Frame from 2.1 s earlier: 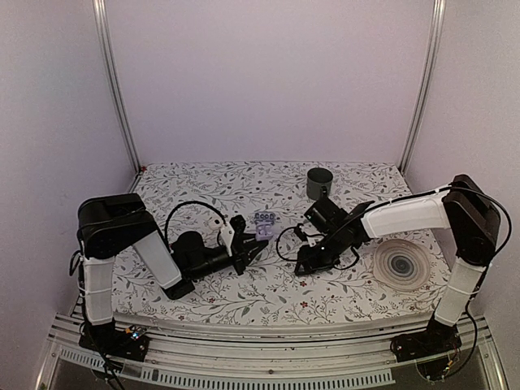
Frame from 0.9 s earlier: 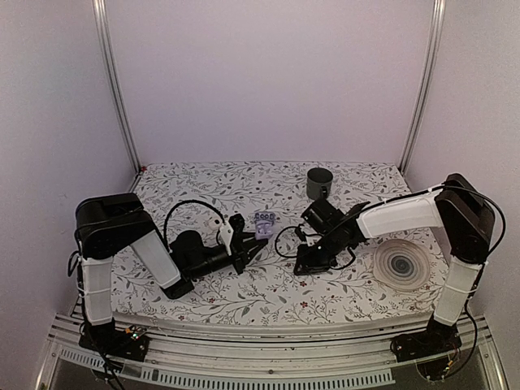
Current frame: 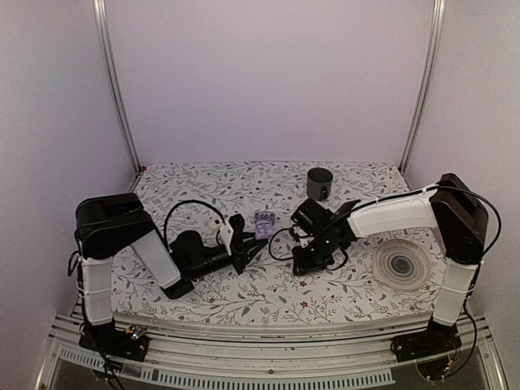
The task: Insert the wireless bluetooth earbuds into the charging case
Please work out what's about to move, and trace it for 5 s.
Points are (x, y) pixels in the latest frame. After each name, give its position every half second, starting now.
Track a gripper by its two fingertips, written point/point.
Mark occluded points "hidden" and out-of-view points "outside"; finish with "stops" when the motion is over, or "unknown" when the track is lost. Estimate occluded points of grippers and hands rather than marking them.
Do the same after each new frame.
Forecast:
robot's right gripper: (294, 273)/(302, 271) (296, 271)/(300, 270) (299, 261)/(303, 261) (303, 276)/(311, 274) (297, 267)/(305, 264) (295, 268)/(303, 265) (295, 269)/(302, 266) (295, 270)/(301, 267) (296, 270)/(301, 267) (298, 269)/(301, 268) (304, 261)/(307, 260)

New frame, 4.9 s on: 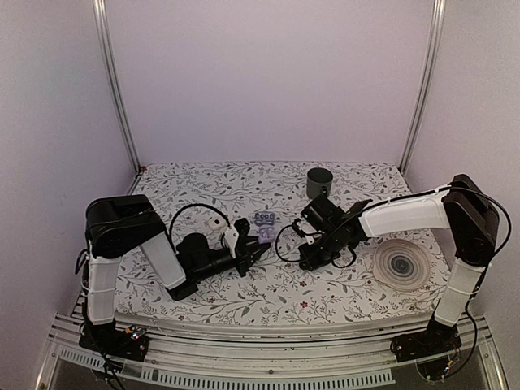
robot's right gripper: (302, 266)/(305, 265) (305, 247)/(309, 246) (301, 274)/(309, 272) (294, 282)/(306, 281) (286, 273)/(299, 271) (294, 275)/(306, 273) (294, 277)/(304, 274) (294, 274)/(300, 272) (293, 275)/(300, 271) (293, 273)/(297, 271) (301, 259)/(304, 257)

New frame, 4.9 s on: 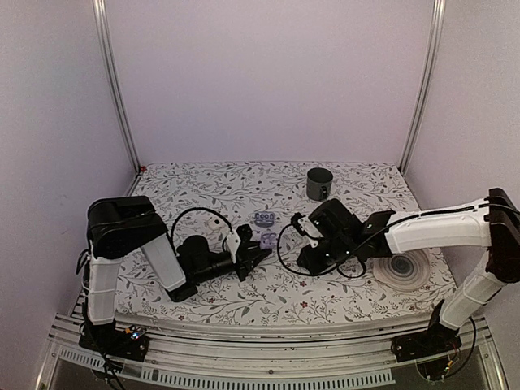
lavender charging case: (269, 241) (280, 250) (283, 257) (286, 262) (287, 263) (288, 266) (288, 270) (288, 271) (288, 273) (289, 278) (290, 281)
robot's left gripper: (267, 245)/(270, 250) (280, 252)/(282, 259) (284, 260)/(285, 267) (286, 266)/(287, 273) (286, 267)/(287, 274) (287, 269)/(288, 276) (288, 273)/(289, 280) (288, 273)/(289, 280) (289, 274)/(289, 281) (290, 281)/(290, 288) (291, 284)/(291, 291)
robot's right gripper: (300, 262)/(303, 260) (296, 258)/(298, 256) (299, 270)/(301, 269) (297, 269)/(299, 268) (298, 272)/(300, 271) (298, 274)/(300, 273) (299, 278)/(301, 277) (299, 279)/(301, 278) (298, 283)/(300, 282) (297, 288)/(299, 287) (298, 289)/(301, 288)

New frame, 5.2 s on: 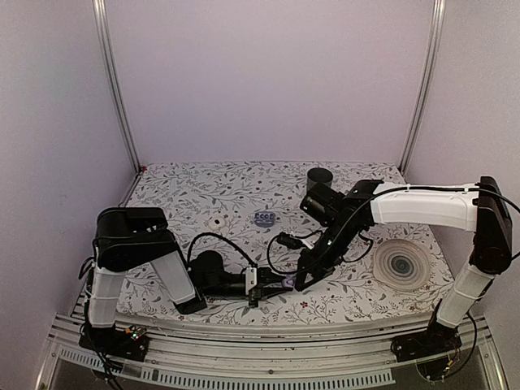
lavender charging case: (290, 281) (290, 279) (292, 278) (294, 275) (296, 271) (297, 267) (298, 266) (299, 265) (301, 256) (303, 250) (303, 249)
small earbud: hidden hidden hidden hidden hidden hidden hidden (301, 266) (302, 257) (305, 252) (305, 251)
robot's left gripper: (292, 283)/(292, 290) (292, 282)/(292, 289) (294, 280)/(295, 287) (296, 278)/(297, 285) (298, 272)/(298, 279) (298, 271)/(299, 277) (299, 270)/(299, 276) (300, 267)/(300, 274) (300, 257)/(301, 263) (301, 251)/(303, 257) (301, 251)/(303, 257)
robot's right gripper: (298, 288)/(301, 286) (299, 286)/(305, 284) (299, 284)/(306, 281) (301, 280)/(308, 277) (300, 274)/(309, 270) (298, 272)/(311, 267) (299, 268)/(313, 262) (304, 262)/(317, 258) (311, 258)/(321, 256) (315, 257)/(318, 257) (312, 260)/(314, 260)

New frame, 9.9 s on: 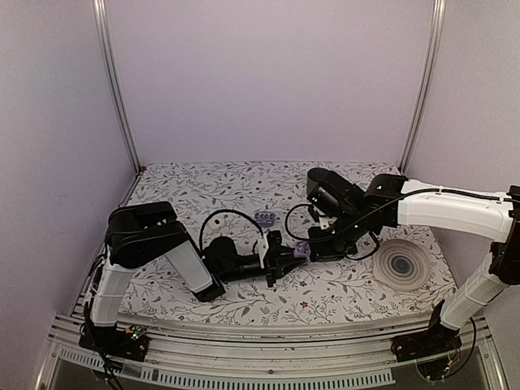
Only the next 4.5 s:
lavender charging case: (303, 250) (304, 252) (305, 253) (306, 253) (303, 251) (302, 247) (300, 241) (298, 238) (296, 235) (296, 233)
robot's left gripper: (303, 254)/(305, 260) (305, 256)/(306, 262) (305, 257)/(307, 264) (304, 257)/(306, 263) (301, 254)/(301, 261) (302, 251)/(301, 257) (301, 245)/(300, 251) (297, 242)/(297, 247) (296, 238)/(296, 242) (296, 238)/(296, 242)
robot's right gripper: (312, 258)/(315, 258) (314, 258)/(317, 258) (314, 257)/(317, 257) (325, 248)/(330, 248) (316, 228)/(326, 229) (302, 230)/(310, 230) (302, 228)/(308, 228) (299, 237)/(305, 235) (308, 216)/(314, 215) (291, 221)/(295, 221)

